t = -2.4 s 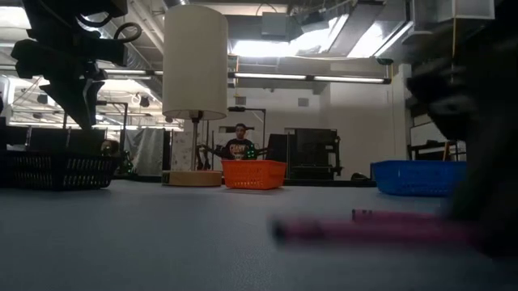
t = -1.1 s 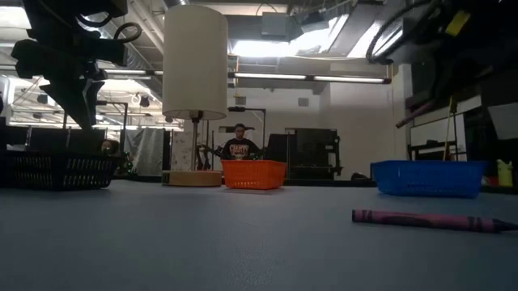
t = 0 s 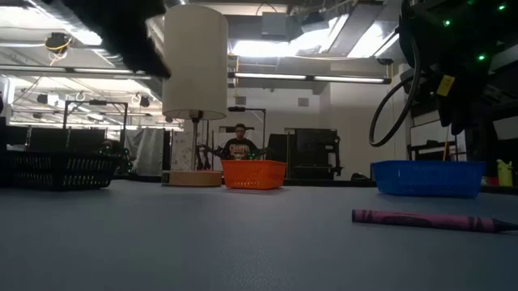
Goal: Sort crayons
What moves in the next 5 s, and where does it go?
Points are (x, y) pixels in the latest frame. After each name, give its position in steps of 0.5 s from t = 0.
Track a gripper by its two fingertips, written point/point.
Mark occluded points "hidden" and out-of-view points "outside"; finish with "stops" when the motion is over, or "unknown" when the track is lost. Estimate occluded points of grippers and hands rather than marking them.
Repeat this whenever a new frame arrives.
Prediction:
robot's left gripper: (168, 82)/(166, 80) (208, 18)/(208, 18) (179, 24)/(179, 24) (166, 44)/(166, 44) (165, 62)/(165, 62) (165, 64)/(165, 64) (157, 62)/(157, 62) (147, 50)/(147, 50) (136, 71)/(136, 71) (133, 79)/(133, 79) (133, 79)/(133, 79)
robot's right gripper: (459, 128)/(451, 121) (444, 117)/(437, 110) (464, 108)/(455, 105) (459, 120)/(450, 117) (418, 118)/(411, 120) (428, 92)/(417, 106) (456, 132)/(439, 147) (424, 138)/(413, 152) (423, 137)/(415, 153) (413, 136)/(407, 150) (405, 174)/(402, 185)

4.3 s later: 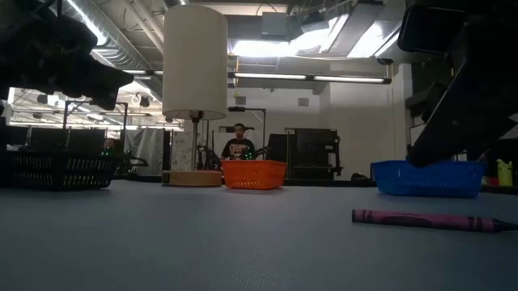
purple crayon: (437, 221) (437, 221) (438, 222) (438, 222) (434, 220) (426, 217) (390, 153) (410, 131) (418, 132) hidden hidden
robot's right gripper: (414, 136)/(407, 150) (403, 150)/(400, 163) (404, 203)/(401, 210) (403, 219)/(398, 221) (403, 223)/(398, 222) (397, 218)/(394, 217) (362, 139)/(362, 139) (411, 122)/(411, 121) (426, 125)/(426, 124) (425, 130)/(424, 124) (437, 125)/(437, 125)

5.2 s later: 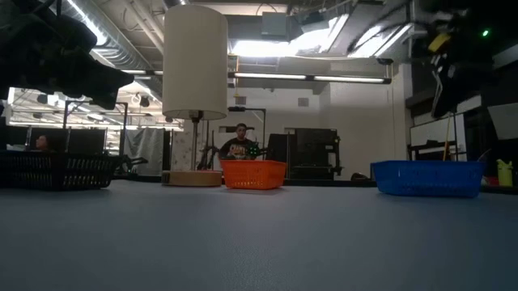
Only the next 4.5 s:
robot's right gripper: (439, 114)/(439, 113) (407, 40)/(407, 40) (412, 38)/(412, 38) (421, 68)/(421, 68) (422, 61)/(422, 61) stops

